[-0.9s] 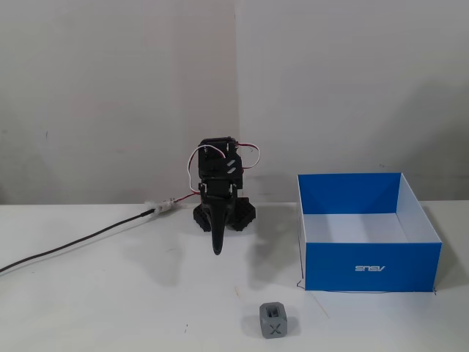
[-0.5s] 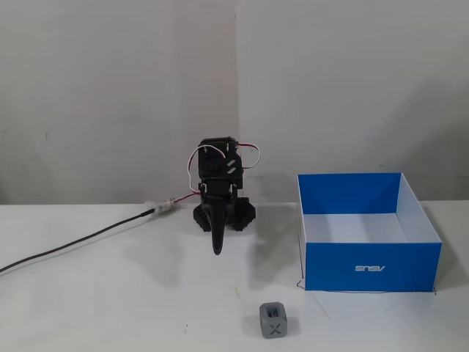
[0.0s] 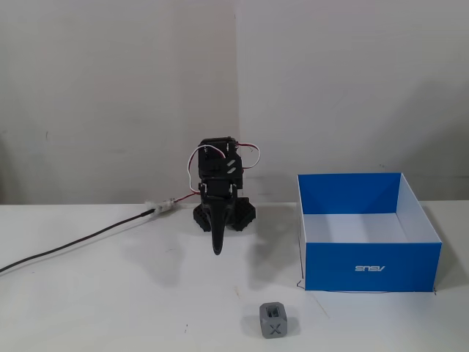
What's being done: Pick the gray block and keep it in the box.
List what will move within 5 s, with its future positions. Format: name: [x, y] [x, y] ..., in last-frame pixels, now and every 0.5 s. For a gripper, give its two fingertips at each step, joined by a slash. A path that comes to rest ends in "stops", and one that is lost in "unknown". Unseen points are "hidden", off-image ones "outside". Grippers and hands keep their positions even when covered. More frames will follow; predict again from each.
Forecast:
gray block: [273, 320] [273, 320] [273, 320] [273, 320] [272, 301] [269, 270] [267, 245] hidden hidden hidden hidden
gripper: [220, 251]/[220, 251] [226, 248]/[226, 248] [256, 243]/[256, 243] [275, 282]/[279, 290] [267, 306]/[271, 322] [268, 310]/[271, 317] [278, 229]/[281, 228] [342, 167]/[352, 160] [316, 172]/[322, 160] [213, 193]/[213, 192] [208, 224]/[208, 224]

